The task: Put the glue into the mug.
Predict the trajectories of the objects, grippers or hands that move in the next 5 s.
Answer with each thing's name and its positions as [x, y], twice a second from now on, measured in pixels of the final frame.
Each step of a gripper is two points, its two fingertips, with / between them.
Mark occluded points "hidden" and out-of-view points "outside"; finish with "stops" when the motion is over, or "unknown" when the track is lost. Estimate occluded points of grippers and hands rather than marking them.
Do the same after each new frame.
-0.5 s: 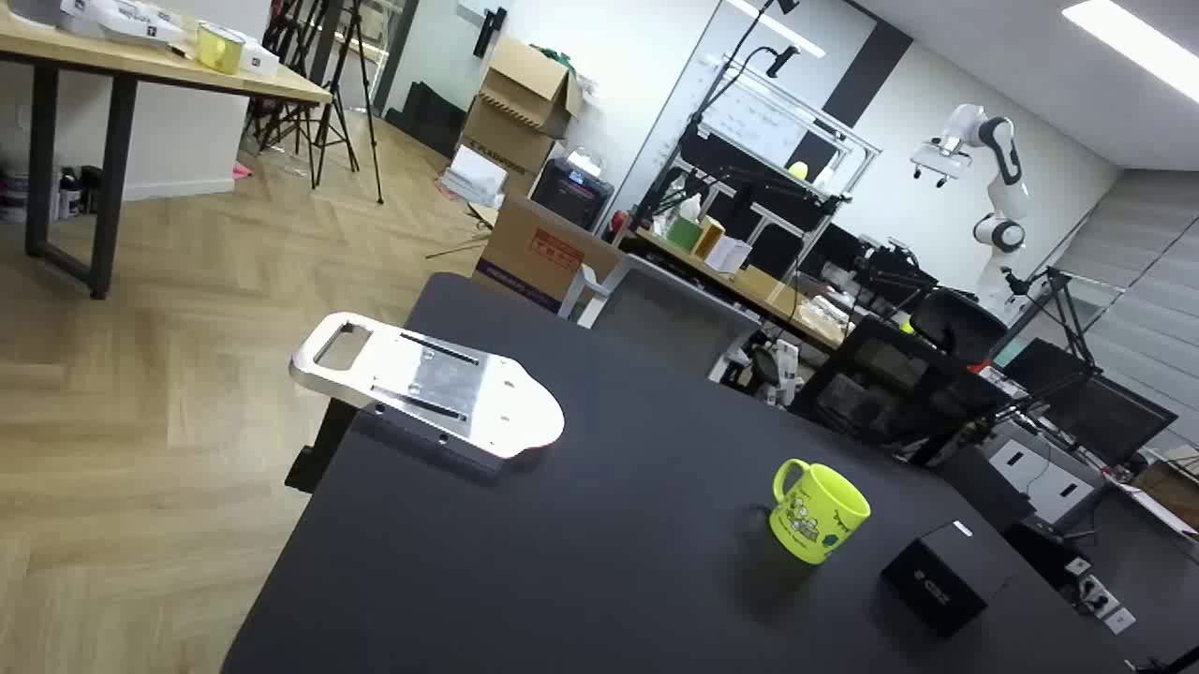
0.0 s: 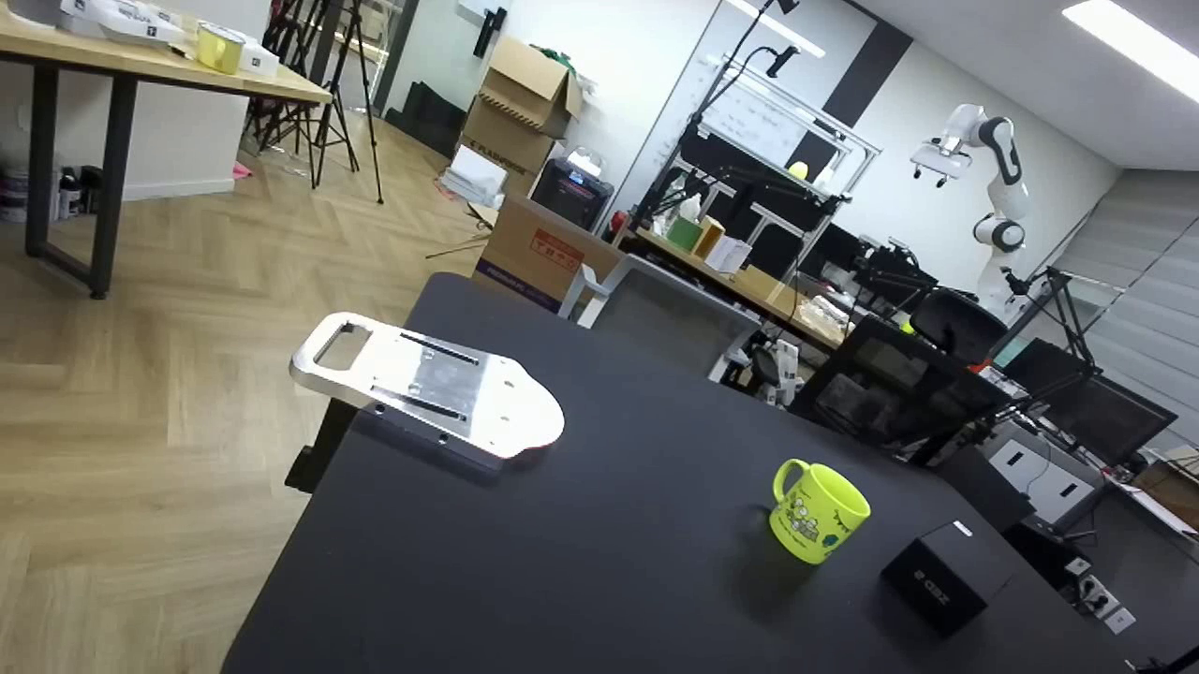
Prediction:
green and yellow glue bottle: hidden hidden hidden hidden hidden hidden hidden hidden hidden [1146, 537] [1023, 450]
gripper: outside outside outside outside outside outside outside outside outside/[1197, 667] [1183, 524]/[1159, 507] [1044, 438]/[1024, 424]

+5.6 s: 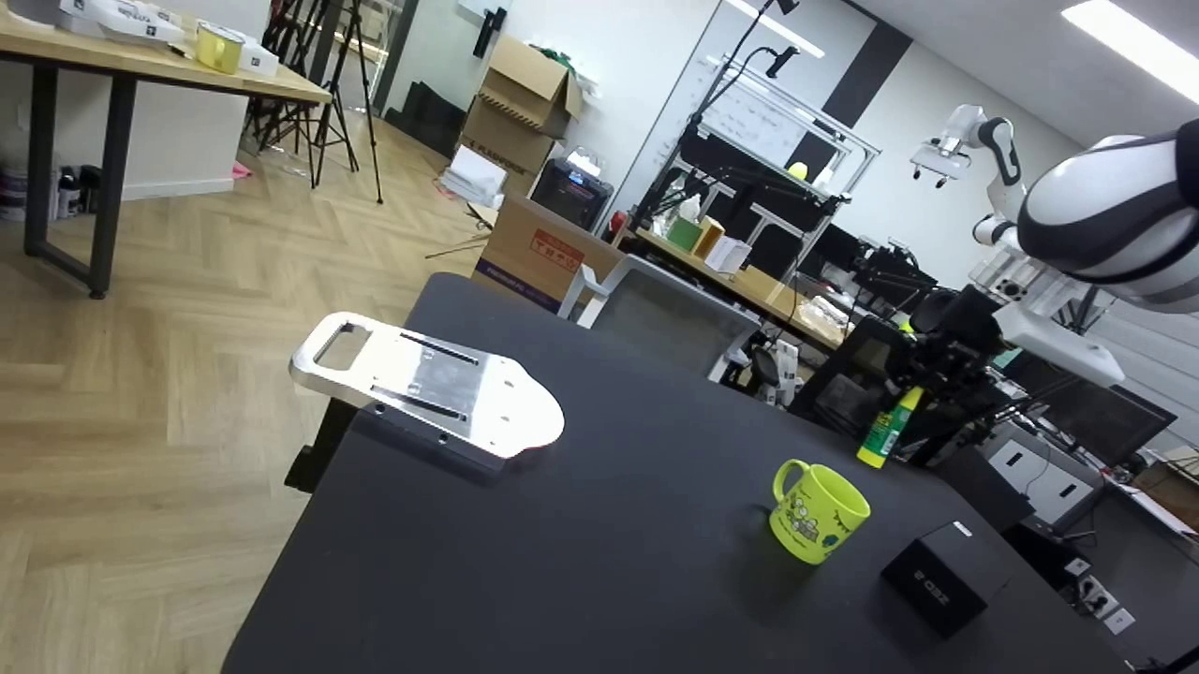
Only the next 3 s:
green and yellow glue bottle: [888, 429] [791, 424] [792, 407] [801, 414] [810, 440] [820, 467] [826, 483]
gripper: [906, 415]/[887, 407] [801, 402]/[779, 399] [803, 386]/[780, 383] [814, 394]/[792, 390] [880, 411]/[859, 408] [865, 428]/[844, 423] [856, 454]/[820, 444]

